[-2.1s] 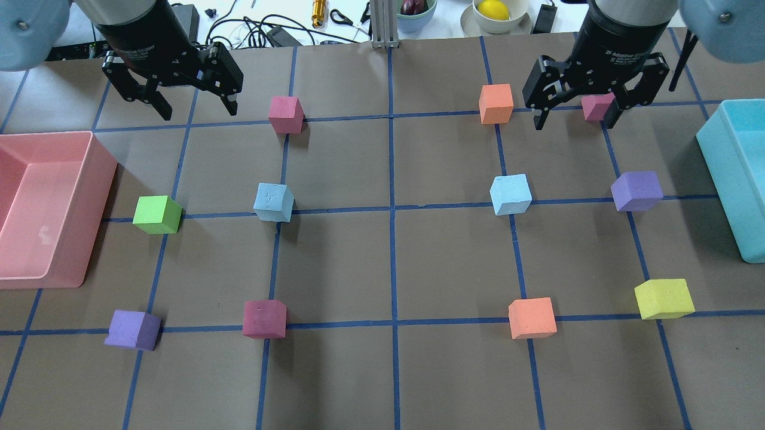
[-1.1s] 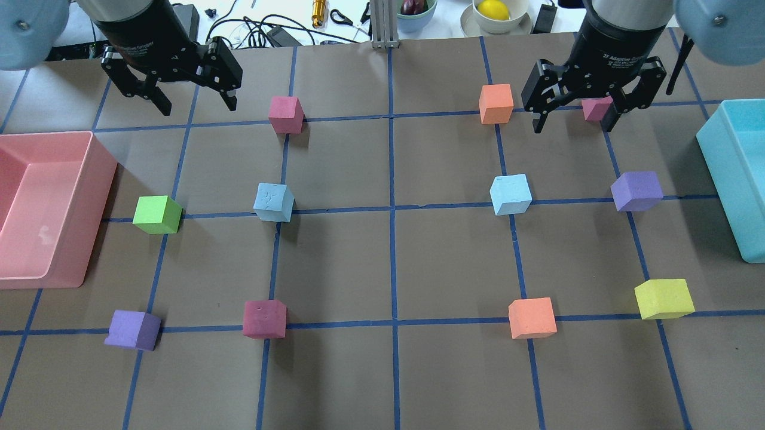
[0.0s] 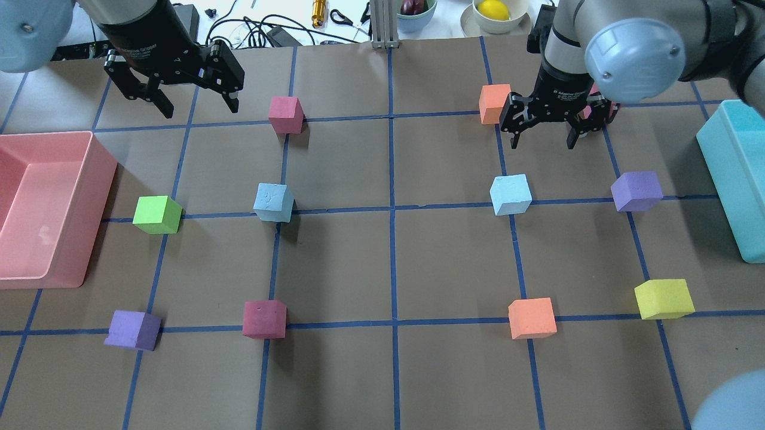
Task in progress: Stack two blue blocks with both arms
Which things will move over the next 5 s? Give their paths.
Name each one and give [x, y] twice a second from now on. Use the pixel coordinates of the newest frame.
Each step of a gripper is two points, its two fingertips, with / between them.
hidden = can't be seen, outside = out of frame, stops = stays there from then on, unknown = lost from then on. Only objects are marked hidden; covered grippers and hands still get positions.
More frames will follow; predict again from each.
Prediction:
light blue block: [510, 193] [510, 193] [510, 193] [510, 193] [510, 193] [510, 193] [479, 195] [427, 232] [396, 275] [400, 289] [399, 289]
light blue block: [274, 202] [274, 202] [274, 202] [274, 202] [274, 202] [274, 202] [275, 202] [276, 196] [276, 187] [274, 182] [271, 181]
robot's left gripper: [174, 114]/[234, 108] [174, 114]/[234, 109] [175, 115]/[235, 110] [190, 131]/[246, 127] [228, 171]/[274, 168] [248, 202]/[290, 200] [259, 207]/[289, 206] [264, 202]/[285, 201] [264, 192]/[285, 191] [263, 186]/[285, 186] [257, 184]/[280, 183]
robot's right gripper: [516, 145]/[568, 146] [505, 164]/[552, 166] [493, 183]/[537, 186] [490, 194]/[532, 197] [488, 193]/[529, 196] [495, 194]/[520, 196] [469, 188]/[496, 193] [395, 231]/[423, 235] [382, 272]/[409, 276] [388, 289]/[416, 292] [385, 288]/[412, 288]

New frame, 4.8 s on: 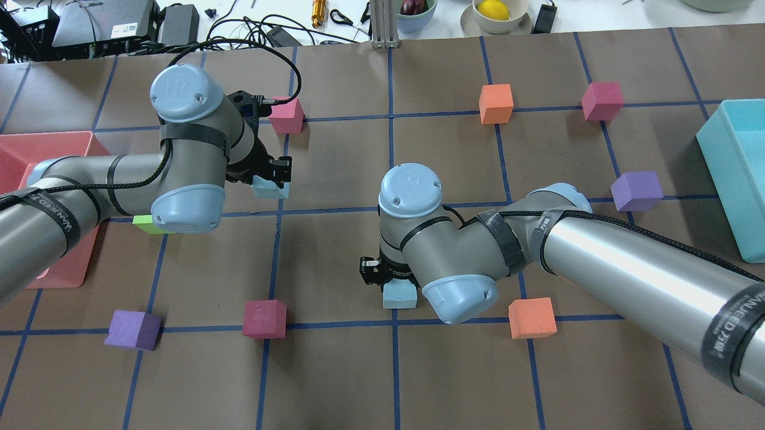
light blue block: [271, 179] [271, 184] [270, 189] [284, 200] [310, 217] [343, 235] [382, 254] [392, 263] [392, 277] stops
robot's left gripper: [259, 184]/[282, 184] [254, 184]/[277, 183] [253, 189]/[278, 188] [254, 196]/[280, 195] [279, 216]/[305, 213] [329, 239]/[356, 237] [368, 258]/[394, 254] [378, 266]/[404, 263] [377, 281]/[403, 277] [379, 288]/[409, 284] [375, 268]/[424, 260]
robot's right gripper: [385, 287]/[413, 289] [383, 286]/[410, 287] [381, 287]/[408, 288] [377, 270]/[422, 272] [405, 220]/[455, 222] [472, 155]/[524, 154] [504, 153]/[557, 153] [524, 150]/[581, 148] [523, 141]/[582, 139] [516, 140]/[575, 140] [518, 144]/[578, 145]

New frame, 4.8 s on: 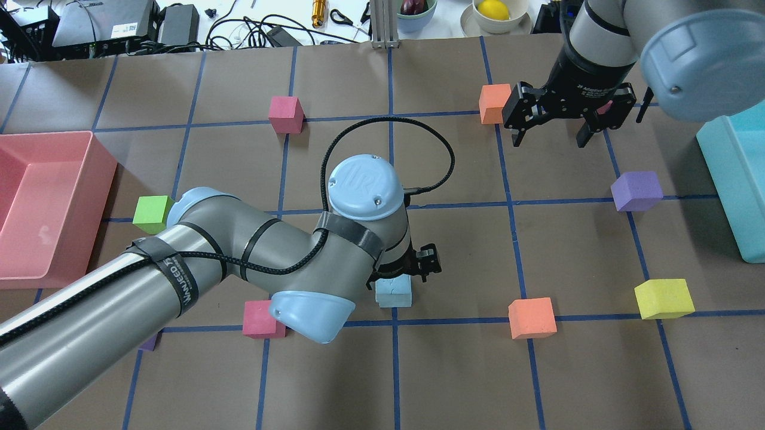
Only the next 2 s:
robot's left gripper: [373, 283]/[422, 276] [347, 215]/[399, 208] [223, 132]/[278, 126] [142, 114]/[203, 108] [138, 117]/[199, 110]
robot's right gripper: [517, 142]/[576, 143] [519, 148]/[579, 149] [526, 158]/[587, 158] stops

